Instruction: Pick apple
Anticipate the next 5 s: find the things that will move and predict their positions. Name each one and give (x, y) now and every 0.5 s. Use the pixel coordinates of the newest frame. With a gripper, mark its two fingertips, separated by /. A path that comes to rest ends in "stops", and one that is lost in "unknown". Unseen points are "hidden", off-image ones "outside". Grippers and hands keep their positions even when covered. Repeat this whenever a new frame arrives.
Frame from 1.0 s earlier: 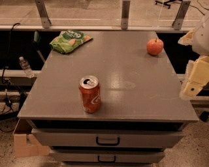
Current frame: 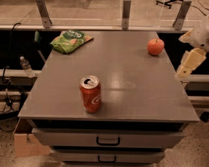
red apple: (155, 47) (155, 47) (155, 47) (155, 47) (155, 47) (155, 47) (155, 47) (155, 47) (155, 47) (153, 45) (151, 44)
robot gripper: (178, 77)/(180, 39) (167, 68)/(175, 39) (156, 64)/(169, 43) (155, 61)/(167, 43) (154, 58)/(165, 42) (153, 54)/(164, 41) (152, 52)/(163, 36) (150, 51)/(163, 35) (148, 53)/(160, 38) (146, 52)/(156, 38) (145, 50)/(152, 39)

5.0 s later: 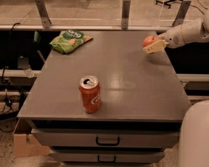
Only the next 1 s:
red apple: (151, 44) (147, 39) (143, 35)
robot gripper: (145, 50)/(152, 39) (141, 45)/(148, 34) (136, 40)/(145, 28)

